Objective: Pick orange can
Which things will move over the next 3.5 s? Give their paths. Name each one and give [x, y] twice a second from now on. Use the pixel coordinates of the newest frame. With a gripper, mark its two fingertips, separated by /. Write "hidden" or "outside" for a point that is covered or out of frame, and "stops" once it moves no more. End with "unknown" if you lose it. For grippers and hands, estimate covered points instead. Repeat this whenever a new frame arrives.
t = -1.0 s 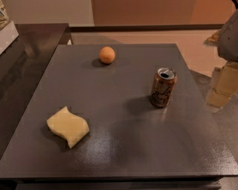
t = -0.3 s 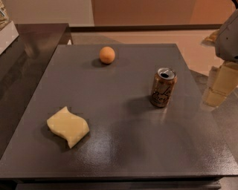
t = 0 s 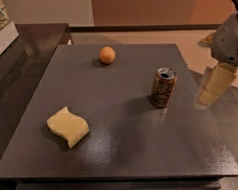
orange soda can: [163, 88] [163, 88] [163, 88] [163, 88] [163, 88] [163, 87] [163, 79] [163, 71]
robot gripper: [200, 106]/[199, 44] [186, 105]/[188, 49] [175, 105]/[179, 54] [169, 106]/[174, 56] [164, 100]/[169, 64] [160, 93]/[165, 70] [160, 83]/[165, 60] [161, 75]/[167, 51]

